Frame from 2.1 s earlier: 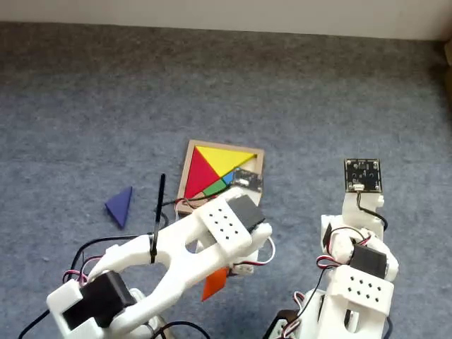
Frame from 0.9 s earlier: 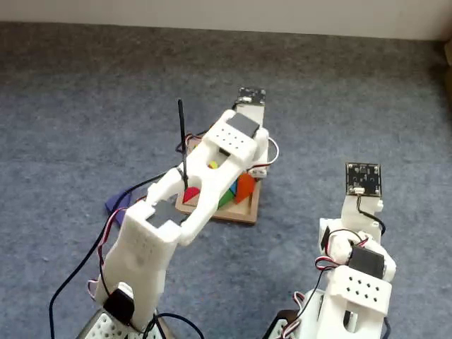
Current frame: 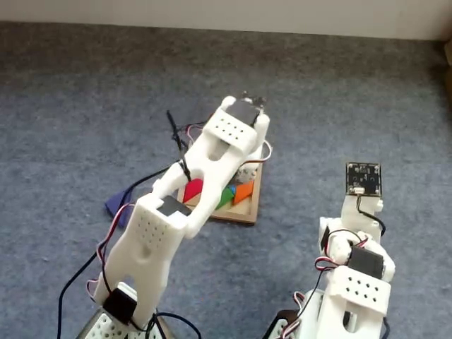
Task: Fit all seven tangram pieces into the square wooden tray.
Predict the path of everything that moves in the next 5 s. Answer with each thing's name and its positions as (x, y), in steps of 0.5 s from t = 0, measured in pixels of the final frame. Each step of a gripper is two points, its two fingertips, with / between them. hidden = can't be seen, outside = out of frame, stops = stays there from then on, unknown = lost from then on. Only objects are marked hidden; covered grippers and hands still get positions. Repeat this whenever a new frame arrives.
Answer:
orange parallelogram piece: (244, 184) (245, 181) (245, 177) stops
purple triangle piece: (120, 206) (120, 206) (120, 206) (120, 206) (120, 206) hidden (120, 206) (118, 203) (116, 200) (115, 207) (115, 218)
left gripper: (234, 181)/(245, 182) (236, 178)/(247, 179) (239, 176)/(248, 176) (240, 167)/(248, 168) (234, 143)/(242, 145) (145, 167)/(155, 168) (105, 192)/(130, 198) (105, 197)/(133, 203) (105, 201)/(137, 207) (100, 206)/(134, 212) (94, 211)/(128, 216)
right gripper: (340, 237)/(332, 236) (340, 238)/(331, 237) (339, 239)/(330, 238) (338, 239)/(330, 239) (335, 239)/(326, 238) stops

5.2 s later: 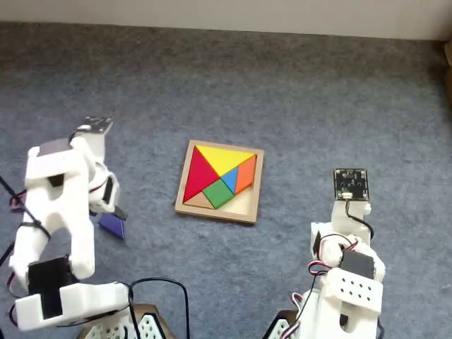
purple triangle piece: (114, 222) (115, 223) (116, 223) (132, 219) (170, 206) (208, 193) (227, 191) (242, 191) (254, 192) stops
left gripper: (92, 213)/(126, 218) (95, 216)/(128, 222) (99, 219)/(130, 225) (117, 215)/(145, 222) (156, 201)/(181, 208) (196, 186)/(217, 195) (214, 185)/(243, 181) (228, 187)/(267, 167) (237, 186)/(285, 155) (230, 174)/(279, 151) (230, 168)/(261, 158)

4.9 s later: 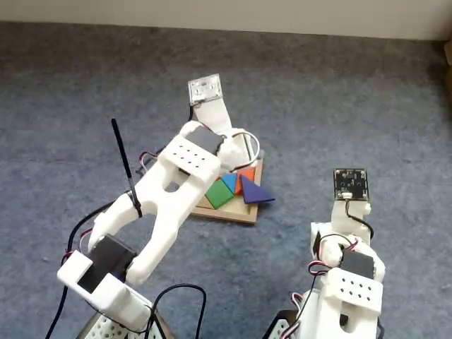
purple triangle piece: (254, 192) (253, 194) (252, 196) (248, 198) (243, 199) (241, 200) stops
left gripper: (227, 166)/(261, 155) (238, 178)/(260, 173) (249, 191)/(258, 191) (249, 194)/(258, 194) (250, 197)/(259, 197) (238, 196)/(248, 196) (219, 192)/(228, 191) (200, 187)/(209, 186) (174, 205)/(183, 203) (157, 218)/(165, 216) (152, 224)/(161, 223)

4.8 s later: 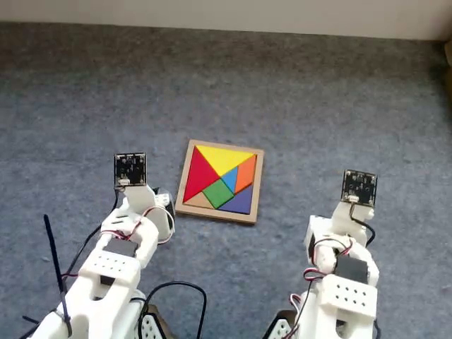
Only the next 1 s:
left gripper: (154, 222)/(162, 221) (150, 226)/(158, 226) (145, 231)/(154, 231)
right gripper: (328, 237)/(320, 236) (321, 244)/(312, 244) (313, 251)/(305, 251)

